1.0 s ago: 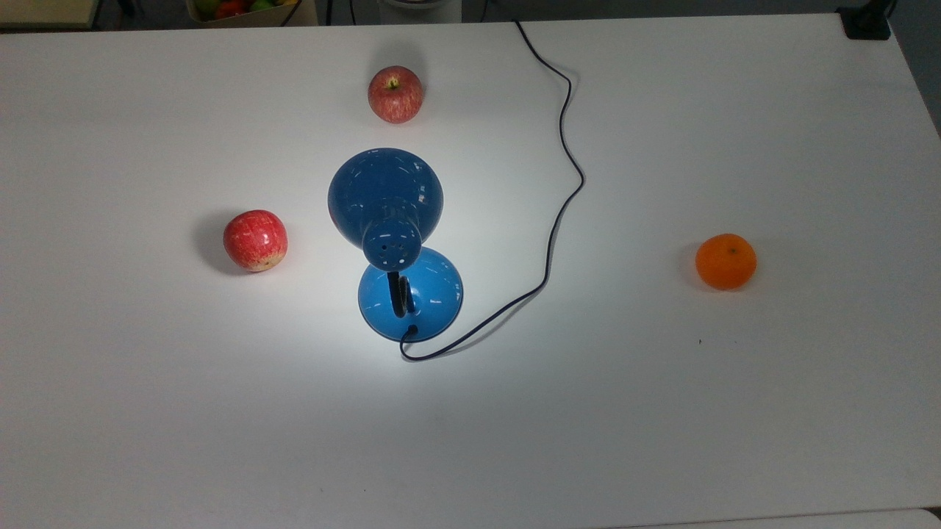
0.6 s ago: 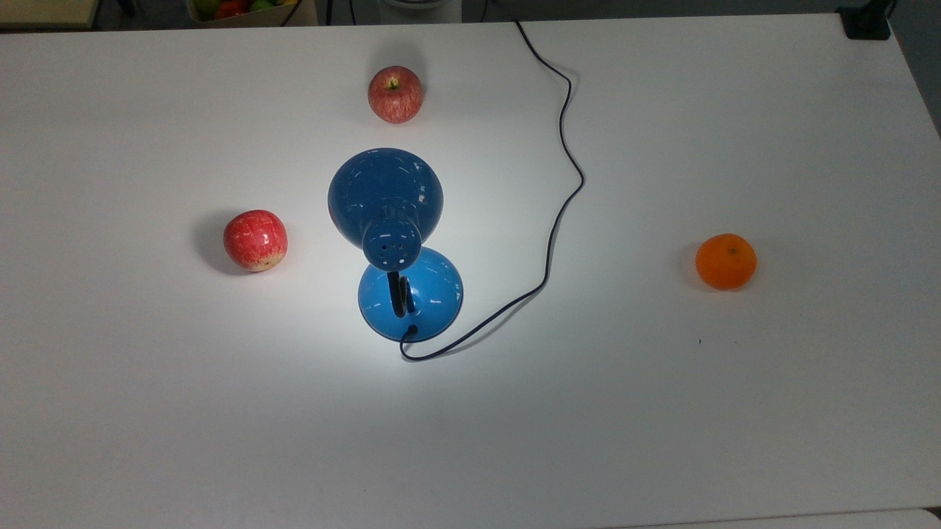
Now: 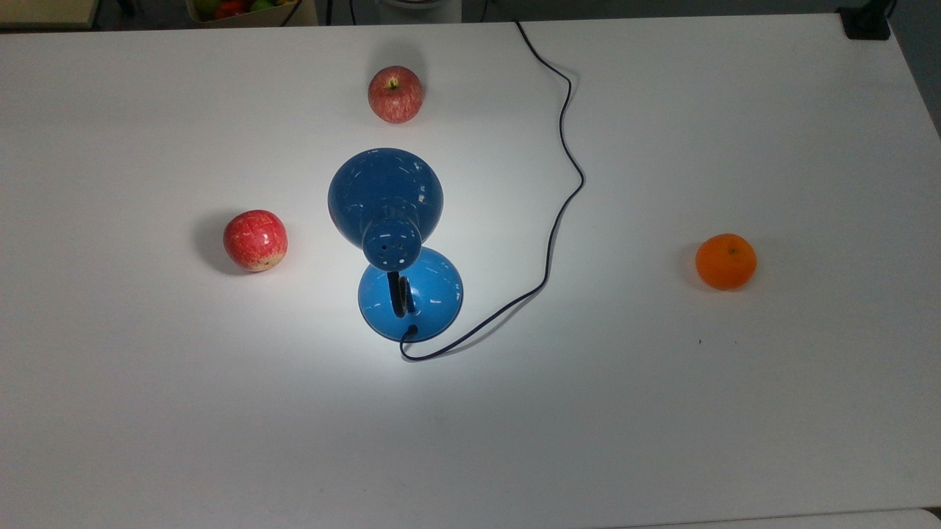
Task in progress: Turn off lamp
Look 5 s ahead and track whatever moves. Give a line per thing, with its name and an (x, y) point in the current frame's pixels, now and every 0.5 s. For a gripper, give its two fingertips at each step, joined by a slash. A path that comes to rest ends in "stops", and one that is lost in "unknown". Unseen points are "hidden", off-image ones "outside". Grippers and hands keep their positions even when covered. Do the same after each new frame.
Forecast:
black two-finger robot gripper: outside outside (338, 41)/(346, 41) (354, 102)/(361, 102) (373, 160)/(379, 160) (390, 209)/(395, 209) (405, 243)/(411, 243) (407, 252)/(413, 252) stops

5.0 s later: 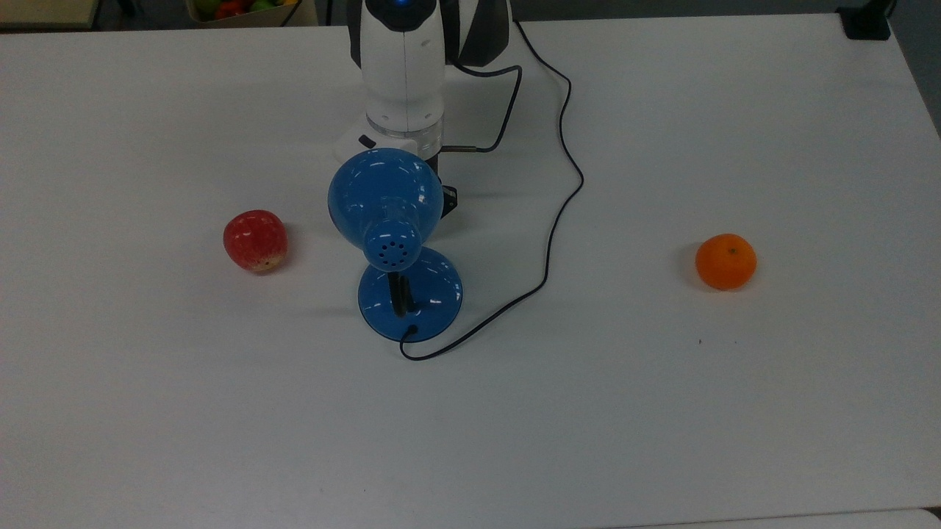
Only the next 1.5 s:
black two-finger robot gripper: (406, 257)/(412, 257) (400, 224)/(406, 224) (382, 110)/(389, 110) (372, 40)/(378, 40)

